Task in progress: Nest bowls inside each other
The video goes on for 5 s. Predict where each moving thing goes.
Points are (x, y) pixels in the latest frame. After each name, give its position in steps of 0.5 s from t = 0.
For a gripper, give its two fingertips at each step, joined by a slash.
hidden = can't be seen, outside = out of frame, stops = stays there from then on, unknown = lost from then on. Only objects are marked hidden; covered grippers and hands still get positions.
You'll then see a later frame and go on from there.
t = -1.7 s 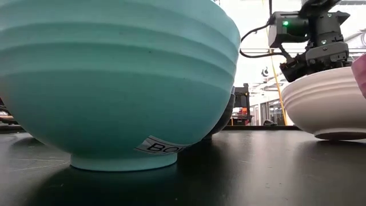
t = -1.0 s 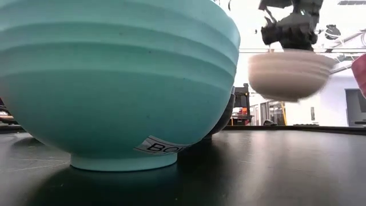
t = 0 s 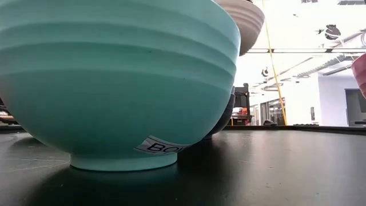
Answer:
white ribbed bowl: (224, 27) (212, 42) hidden hidden (201, 100) stops
black robot gripper: (232, 24)/(229, 26) (218, 38)/(216, 41) (207, 61)/(205, 64) (203, 77)/(201, 80) (203, 85)/(200, 87) (203, 84)/(199, 88) (202, 64)/(198, 70) (233, 57)/(234, 62) (262, 58)/(262, 64) (275, 55)/(274, 62) (283, 59)/(280, 65)

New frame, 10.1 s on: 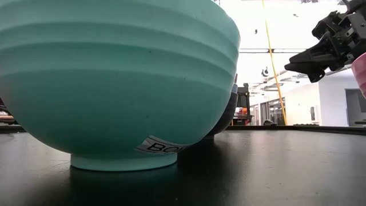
black robot gripper: (289, 60)/(284, 66) (289, 59)/(284, 66) (289, 58)/(284, 65) (289, 58)/(284, 65) (289, 58)/(284, 65) (288, 57)/(283, 64) (287, 54)/(282, 62) (287, 46)/(282, 53) (282, 45)/(280, 51) (270, 55)/(271, 61) (239, 54)/(240, 60)

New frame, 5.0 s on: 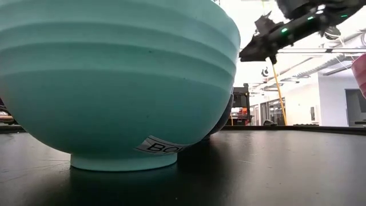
black robot gripper: (239, 54)/(240, 60) (223, 65)/(225, 69) (220, 84)/(221, 86) (217, 93)/(219, 95) (215, 101)/(218, 104) (209, 105)/(211, 107) (201, 108)/(203, 110) (190, 109)/(192, 111) (171, 100)/(173, 102) (169, 65)/(171, 67) (185, 37)/(187, 39)

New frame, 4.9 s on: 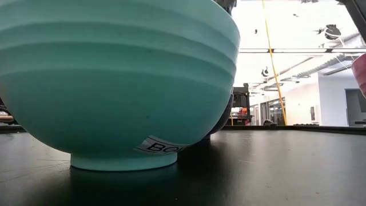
black robot gripper: (183, 39)/(185, 41) (194, 29)/(196, 30) (195, 48)/(197, 50) (193, 65)/(194, 67) (194, 72)/(195, 74) (182, 77)/(183, 78) (170, 75)/(173, 79) (174, 65)/(178, 70) (183, 54)/(186, 59) (200, 54)/(204, 60) (231, 72)/(235, 80)

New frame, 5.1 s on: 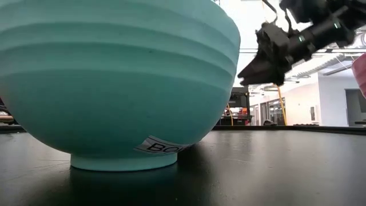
black robot gripper: (237, 76)/(241, 84) (243, 68)/(243, 76) (246, 67)/(246, 75) (253, 62)/(252, 71) (253, 66)/(252, 75) (254, 67)/(252, 76) (255, 66)/(253, 75) (256, 65)/(253, 74) stops

